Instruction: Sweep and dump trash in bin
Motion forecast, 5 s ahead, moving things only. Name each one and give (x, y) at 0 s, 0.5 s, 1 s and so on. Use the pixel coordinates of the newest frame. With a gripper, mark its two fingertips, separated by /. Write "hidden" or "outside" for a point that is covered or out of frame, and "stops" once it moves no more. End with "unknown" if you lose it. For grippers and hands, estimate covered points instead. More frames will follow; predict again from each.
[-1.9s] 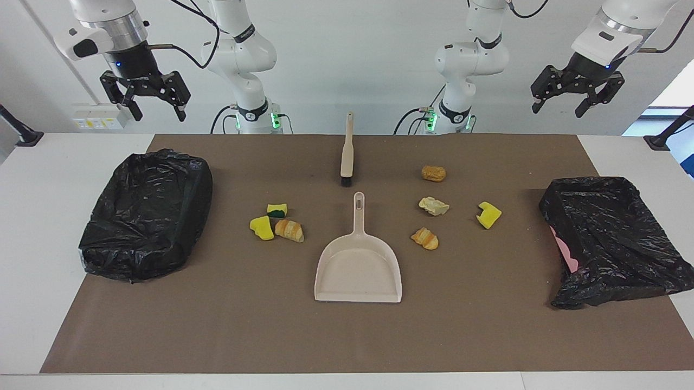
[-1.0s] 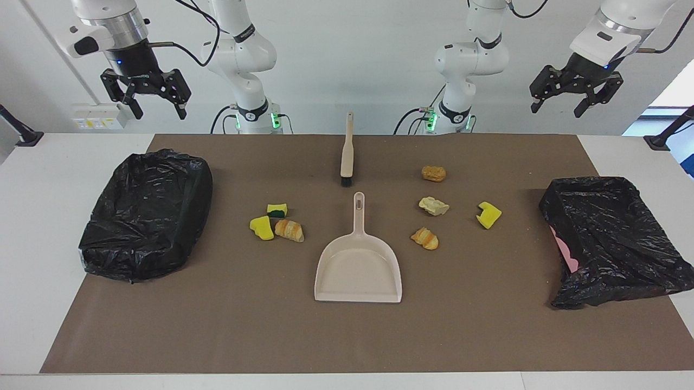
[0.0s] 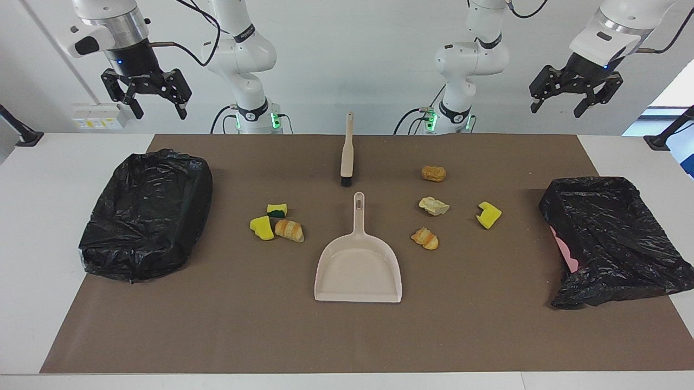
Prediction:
beige dustpan: (358, 263) (358, 263) (358, 263) (358, 263) (358, 263) (358, 263) (358, 263) (358, 263) (355, 263) (348, 268) (331, 246)
beige hand brush with black bristles: (347, 154) (347, 154) (347, 154) (347, 154) (347, 154) (347, 154) hidden hidden hidden (349, 155) (387, 162)
robot's left gripper: (536, 110)/(576, 114) (534, 110)/(574, 114) (526, 110)/(566, 114) (486, 101)/(524, 109) (426, 102)/(460, 108) (371, 112)/(400, 117) (343, 119)/(368, 124) (338, 129)/(361, 133) (342, 133)/(358, 135) (349, 133)/(356, 134) (379, 136)/(386, 135)
robot's right gripper: (142, 117)/(183, 117) (143, 117)/(183, 117) (162, 123)/(201, 123) (224, 170)/(261, 170) (271, 211)/(304, 212) (313, 219)/(345, 219) (341, 222)/(371, 221) (342, 221)/(372, 220) (349, 221)/(361, 221) (335, 226)/(346, 225) (296, 209)/(305, 203)

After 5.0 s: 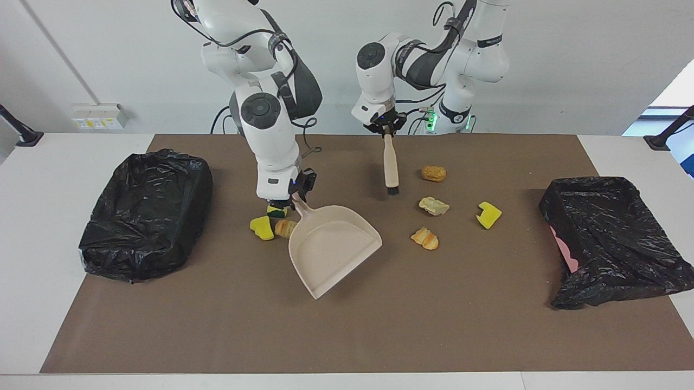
beige dustpan: (330, 244) (329, 222) (350, 205) (352, 203) (359, 205) (364, 208) stops
beige hand brush with black bristles: (390, 163) (454, 176) (499, 184) (501, 189) (468, 191) (443, 192) (423, 193) (397, 194) (395, 182) (415, 162) (432, 149)
pale bread chunk: (434, 206) (434, 206) (434, 206) (434, 206) (433, 206) (427, 205) (408, 203) (384, 198) (376, 195) stops
yellow sponge piece: (489, 215) (489, 215) (489, 215) (485, 216) (464, 222) (446, 226) (425, 229) (403, 233) stops
striped croissant piece: (425, 238) (425, 238) (425, 238) (425, 238) (425, 238) (425, 239) (417, 246) (409, 253) stops
robot's left gripper: (383, 137)/(391, 136) (437, 152)/(444, 149) (476, 163)/(483, 158) (479, 169)/(485, 165) (448, 172)/(455, 169) (423, 168)/(430, 166) (412, 170)/(419, 168) (386, 170)/(393, 170) (381, 156)/(388, 155) (395, 136)/(401, 132) (407, 129)/(412, 124)
robot's right gripper: (293, 208)/(302, 201) (283, 203)/(289, 195) (309, 192)/(313, 184) (304, 188)/(308, 180) (318, 195)/(321, 186) (324, 198)/(327, 190) stops

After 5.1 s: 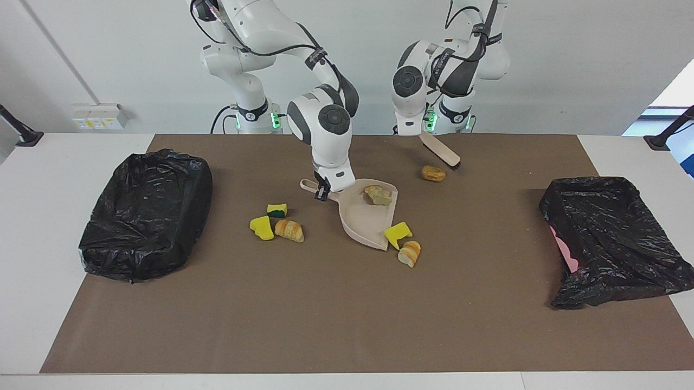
beige hand brush with black bristles: (435, 147) (436, 155) (435, 170) (430, 185) (434, 188) (442, 178) (440, 178) (430, 191) (404, 196) (382, 192) (396, 202)
brown bread roll: (434, 173) (434, 173) (436, 181) (438, 193) (439, 199) (438, 200) (438, 201) (428, 209) (398, 219) (370, 216) (361, 217)
yellow sponge piece: (398, 234) (398, 234) (397, 234) (397, 234) (397, 234) (397, 234) (397, 234) (397, 234) (387, 238) (373, 237) (370, 239)
robot's left gripper: (408, 129)/(414, 124) (407, 141)/(411, 135) (404, 158)/(408, 153) (397, 175)/(401, 170) (403, 179)/(407, 174) (413, 162)/(419, 157) (414, 162)/(419, 157) (403, 176)/(408, 172) (385, 173)/(392, 171) (367, 164)/(375, 164) (388, 173)/(395, 174)

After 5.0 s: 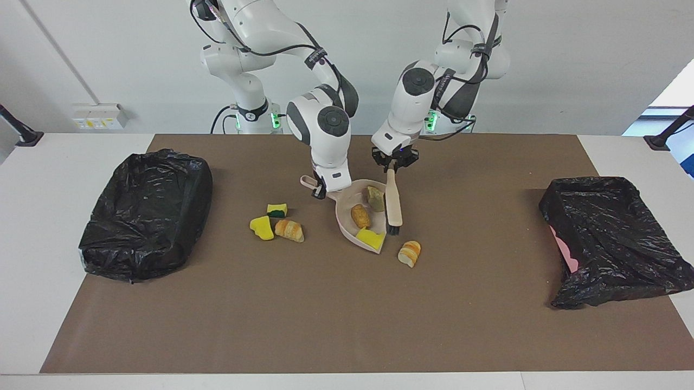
beige dustpan: (362, 211) (354, 219) (352, 224) (353, 224) (351, 223) (350, 221) (349, 220) (349, 219) (330, 213) (281, 194) (195, 170)
beige hand brush with black bristles: (393, 199) (435, 232) (447, 248) (413, 229) (390, 211) (374, 199) (382, 187) (395, 169) (384, 158) (373, 154) (373, 154)
brown bread roll: (361, 217) (353, 225) (351, 229) (351, 229) (349, 227) (348, 225) (348, 224) (346, 224) (328, 219) (278, 200) (189, 175)
pale bread chunk: (374, 198) (366, 205) (361, 210) (363, 210) (361, 209) (357, 207) (356, 206) (354, 205) (337, 199) (292, 178) (208, 152)
yellow sponge piece: (371, 238) (365, 246) (365, 250) (365, 250) (361, 250) (359, 247) (359, 246) (357, 246) (339, 241) (286, 223) (196, 198)
striped croissant piece: (409, 253) (409, 253) (408, 253) (395, 240) (382, 229) (369, 223) (369, 221) (367, 220) (350, 214) (302, 195) (214, 169)
robot's left gripper: (385, 171)/(393, 172) (435, 205)/(444, 206) (450, 220)/(459, 222) (423, 204)/(430, 207) (394, 182)/(401, 184) (375, 173)/(383, 175) (383, 159)/(391, 159) (388, 143)/(396, 143) (374, 134)/(381, 133) (365, 132)/(371, 131) (365, 132)/(372, 132)
robot's right gripper: (322, 197)/(326, 189) (313, 206)/(317, 199) (312, 210)/(316, 203) (312, 210)/(316, 202) (309, 206)/(313, 198) (308, 206)/(313, 198) (309, 205)/(313, 197) (307, 204)/(312, 196) (289, 199)/(293, 190) (239, 176)/(246, 167) (142, 152)/(149, 143)

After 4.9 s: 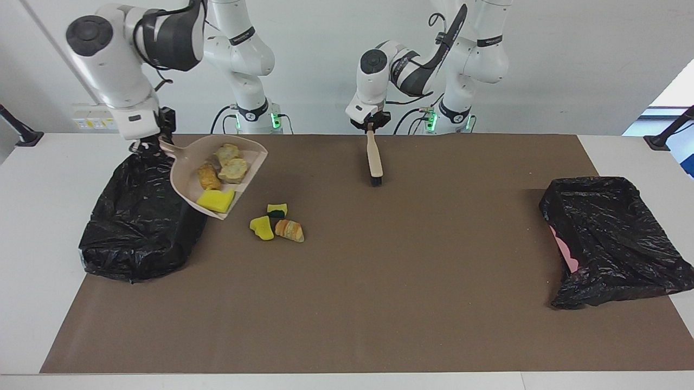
beige dustpan: (214, 172) (134, 162) (125, 164) (124, 166) (119, 161) (114, 140) (161, 144) (226, 175) (290, 206) (348, 234) (375, 246)
brown bread roll: (208, 178) (128, 166) (127, 170) (142, 176) (167, 186) (178, 191) stops
pale bread chunk: (227, 155) (150, 145) (144, 150) (152, 154) (163, 169) (168, 177) hidden (168, 177) stops
yellow sponge piece: (216, 200) (135, 190) (137, 194) (154, 199) (160, 202) stops
striped croissant piece: (233, 171) (154, 163) (152, 167) (167, 172) (179, 178) (184, 181) hidden hidden hidden (184, 181) (184, 181)
robot's left gripper: (365, 133)/(372, 132) (361, 133)/(376, 132) (356, 145)/(382, 145) (379, 164)/(409, 166) (440, 160)/(477, 162) (482, 132)/(521, 135) (491, 127)/(530, 129) (497, 124)/(536, 126) (508, 121)/(548, 122) (508, 120)/(548, 121) (513, 116)/(553, 117)
robot's right gripper: (164, 156)/(171, 147) (78, 139)/(87, 131) (67, 145)/(74, 136) (66, 149)/(71, 140) (60, 148)/(65, 138) (45, 109)/(52, 100) (102, 104)/(111, 97) (200, 131)/(212, 128) (281, 170)/(292, 169) (347, 189)/(358, 189) (366, 202)/(376, 201)

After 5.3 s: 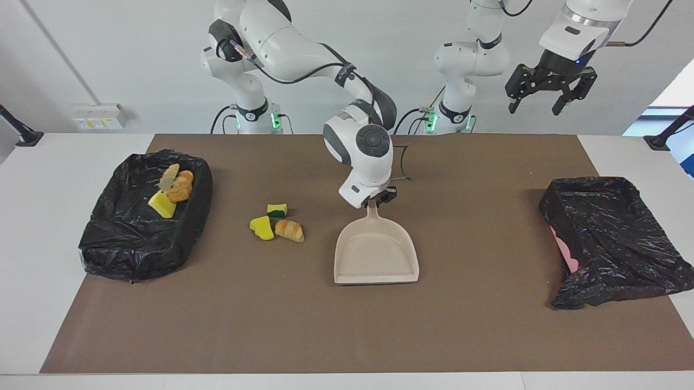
beige hand brush with black bristles: hidden hidden hidden (370, 153) (370, 153) (370, 153) (370, 153) (370, 153) (370, 153) (340, 160) (305, 168)
robot's left gripper: (514, 111)/(555, 112) (525, 112)/(562, 114) (522, 113)/(561, 115) (521, 113)/(560, 116) (517, 112)/(557, 115) (496, 128)/(537, 132) (424, 165)/(459, 170) (378, 190)/(410, 194) (366, 206)/(396, 209) (358, 204)/(388, 207) (362, 205)/(378, 207)
robot's right gripper: (366, 206)/(376, 205) (366, 209)/(377, 209) (354, 205)/(385, 202) (345, 174)/(376, 171) (348, 146)/(376, 141) (354, 133)/(379, 128) (353, 130)/(376, 126) (355, 131)/(374, 128) (363, 132)/(370, 131) (348, 129)/(355, 128) (310, 128)/(317, 128)

